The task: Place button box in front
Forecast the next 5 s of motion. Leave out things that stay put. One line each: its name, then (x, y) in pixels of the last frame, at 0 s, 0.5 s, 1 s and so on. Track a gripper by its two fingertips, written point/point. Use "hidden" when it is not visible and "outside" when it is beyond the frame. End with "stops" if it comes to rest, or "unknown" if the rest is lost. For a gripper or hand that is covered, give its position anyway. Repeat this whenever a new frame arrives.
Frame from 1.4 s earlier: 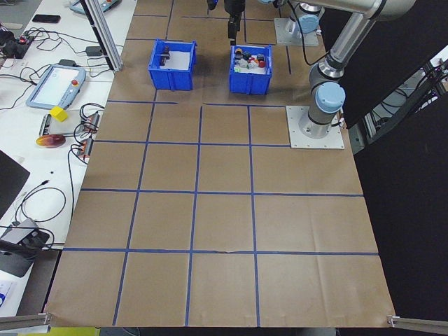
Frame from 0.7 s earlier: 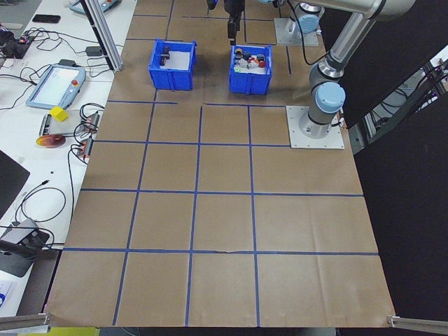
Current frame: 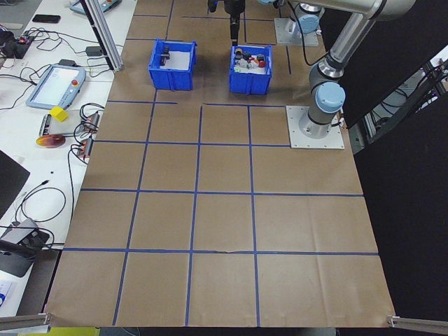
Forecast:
blue bin with white liner: (173, 64) (173, 64) (173, 64) (173, 64) (173, 64) (173, 64) (173, 64) (173, 64) (169, 57) (164, 47) (166, 31)
left gripper: outside outside outside outside outside (173, 40)/(193, 40) (179, 50)/(195, 50) (185, 60)/(197, 60) (184, 55)/(193, 55) (181, 43)/(186, 43) (183, 25)/(188, 26)
right gripper: (233, 39)/(234, 46) (238, 42)/(247, 48) (243, 46)/(259, 49) (249, 50)/(268, 52) (255, 55)/(275, 57) (262, 60)/(281, 62) (262, 62)/(278, 64) (262, 64)/(275, 65) (264, 64)/(273, 66) (266, 64)/(272, 65) (265, 62)/(270, 63)

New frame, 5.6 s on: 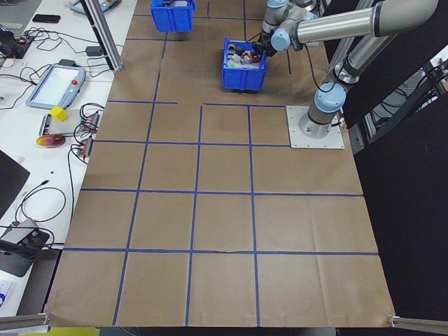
blue bin of buttons: (244, 64) (218, 62) (192, 59) (177, 59) (176, 61) stops
blue bin with white liner: (173, 10) (184, 9) (195, 8) (204, 7) (210, 5) (217, 3) (221, 15) (224, 27) (228, 39) (230, 46) (232, 53)
left gripper: (189, 2)/(193, 3) outside outside outside outside outside outside outside (245, 35)/(249, 35) (247, 41)/(251, 41) (248, 47)/(253, 47)
right gripper: (262, 59)/(267, 60) (236, 57)/(240, 58) (209, 55)/(214, 56) (194, 55)/(199, 56) (193, 56)/(197, 57) (191, 57)/(195, 59) (195, 51)/(202, 54) (200, 44)/(208, 48) (205, 37)/(215, 43) (217, 39)/(223, 46) (231, 43)/(232, 51)

